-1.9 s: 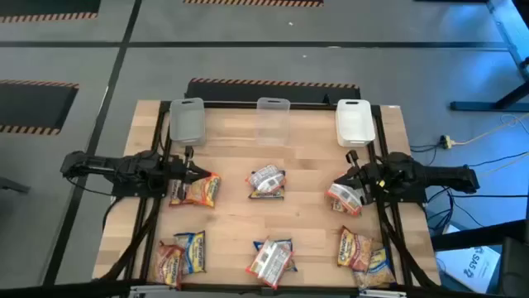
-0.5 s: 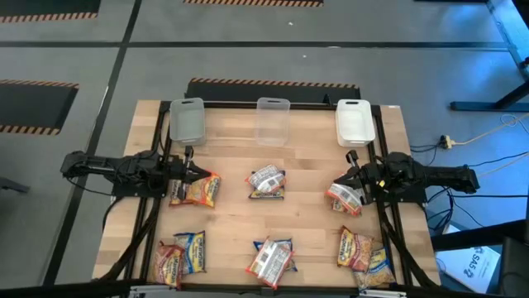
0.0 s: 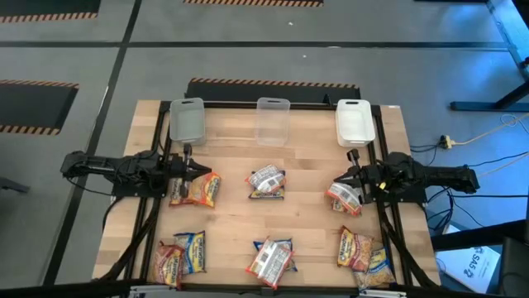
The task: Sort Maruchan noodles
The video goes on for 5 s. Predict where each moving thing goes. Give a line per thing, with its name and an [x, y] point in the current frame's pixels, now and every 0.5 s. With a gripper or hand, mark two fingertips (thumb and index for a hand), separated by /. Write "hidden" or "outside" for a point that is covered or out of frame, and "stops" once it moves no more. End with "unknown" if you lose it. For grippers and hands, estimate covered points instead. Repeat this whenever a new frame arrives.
robot's left gripper: [212, 170]/[212, 171] [212, 169]/[211, 170] [201, 153]/[201, 154] [221, 151]/[221, 151] [257, 159]/[257, 160] [272, 168]/[272, 176] [275, 179]/[274, 191] [273, 183]/[271, 192] [270, 182]/[267, 191] [268, 177]/[267, 180] [275, 173]/[275, 173]
robot's right gripper: [334, 182]/[334, 182] [336, 176]/[336, 176] [336, 166]/[336, 166] [335, 159]/[335, 159] [335, 160]/[335, 160] [334, 160]/[334, 157] stops

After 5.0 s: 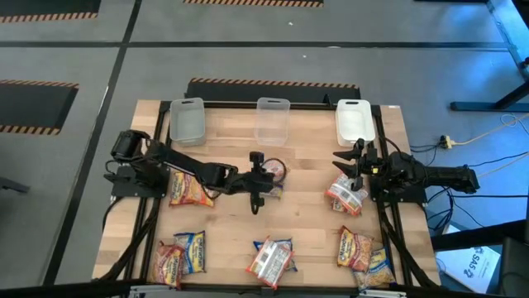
red Maruchan noodle packet: [271, 172] [279, 173] [285, 165] [285, 162] [284, 157] [283, 153] [284, 149] [286, 128] [280, 105] [277, 104] [274, 103]
robot's left gripper: [275, 173]/[275, 173] [280, 166]/[280, 166] [284, 161]/[284, 161] [281, 156]/[281, 156] [278, 147]/[278, 147] [278, 145]/[278, 145] [275, 138]/[275, 141] [253, 126]/[253, 131] stops
robot's right gripper: [333, 162]/[333, 155] [336, 160]/[336, 153] [331, 168]/[330, 156] [310, 168]/[310, 156] [297, 158]/[297, 142] [288, 156]/[287, 145] [287, 149]/[287, 146] [291, 122]/[292, 119] [281, 103]/[282, 100] [277, 102]/[278, 99] [274, 100]/[275, 98]

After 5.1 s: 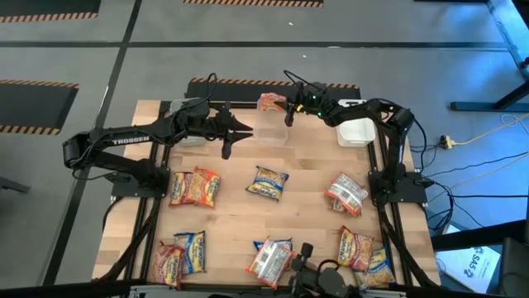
robot's right gripper: [275, 101]/[276, 98] [275, 102]/[276, 99] [275, 102]/[276, 99] [274, 104]/[277, 97] [274, 102]/[275, 100] [273, 101]/[273, 100] [273, 101]/[274, 99] [274, 104]/[277, 98] [278, 101]/[281, 94] [281, 109]/[282, 101] [283, 122]/[284, 115]

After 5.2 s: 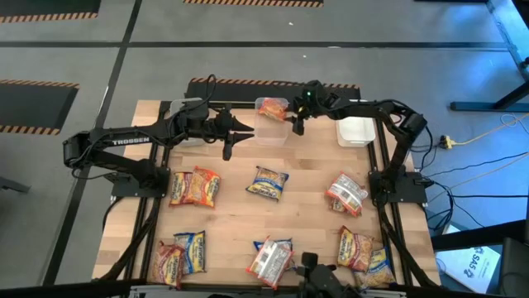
robot's left gripper: [254, 131]/[254, 135] [254, 131]/[254, 135] [254, 131]/[254, 135] [254, 131]/[254, 135] [255, 132]/[255, 137] [251, 161]/[252, 165] [215, 180]/[217, 183] [205, 170]/[208, 173] [193, 165]/[199, 169] [195, 172]/[200, 176] [193, 168]/[199, 172]
robot's right gripper: [283, 118]/[285, 111] [279, 124]/[280, 116] [282, 118]/[284, 110] [283, 114]/[284, 106] [285, 146]/[284, 137] [288, 177]/[287, 169] [286, 185]/[286, 176] stops

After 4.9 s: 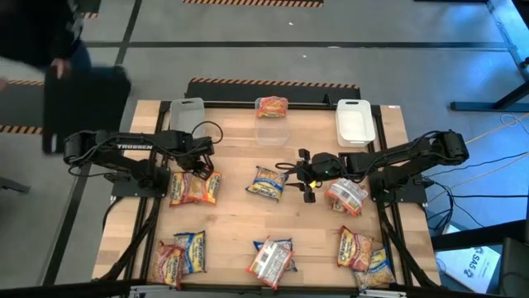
orange Maruchan noodle packet: [204, 185] [208, 190] [211, 191] [214, 193] [215, 193] [215, 192] [217, 190] [231, 177] [246, 165] [255, 160] [257, 164]
robot's left gripper: [193, 169]/[199, 172] [198, 174]/[203, 177] [212, 172]/[212, 172] [220, 174]/[220, 175] [210, 170]/[215, 174] [214, 177]/[218, 181] [219, 176]/[219, 176] [237, 158]/[237, 158] [250, 151]/[250, 151] [254, 153]/[254, 153] [256, 155]/[256, 155]
robot's right gripper: [285, 184]/[284, 175] [285, 184]/[284, 175] [285, 184]/[284, 175] [285, 184]/[285, 175] [285, 184]/[285, 175] [286, 184]/[285, 175] [286, 184]/[285, 175] [281, 181]/[281, 172] [278, 169]/[279, 155] [268, 165]/[269, 152] [267, 169]/[266, 155]

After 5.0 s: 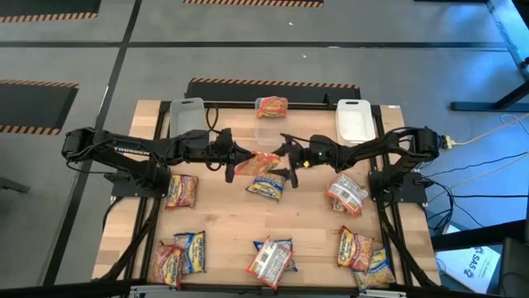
orange Maruchan noodle packet: [257, 164] [258, 161] [262, 153] [265, 144] [271, 123] [275, 105] [277, 108] [278, 111] [278, 113] [277, 113] [273, 118]
hand on the right: outside outside outside outside outside outside [296, 295]/[299, 285] [292, 292]/[296, 280] [289, 290]/[292, 277] [288, 289]/[290, 275] [287, 286]/[288, 271]
robot's left gripper: [256, 155]/[256, 155] [256, 153]/[256, 153] [256, 153]/[256, 153] [240, 152]/[240, 152] [227, 146]/[227, 146] [232, 152]/[232, 152] stops
robot's right gripper: [267, 169]/[266, 155] [264, 167]/[262, 153] [263, 163]/[263, 158] [267, 150]/[267, 144] [277, 120]/[277, 115] [276, 103]/[276, 98] [274, 113]/[274, 109] [275, 118]/[275, 114] [274, 118]/[273, 113] [272, 118]/[272, 113] [270, 117]/[269, 108]

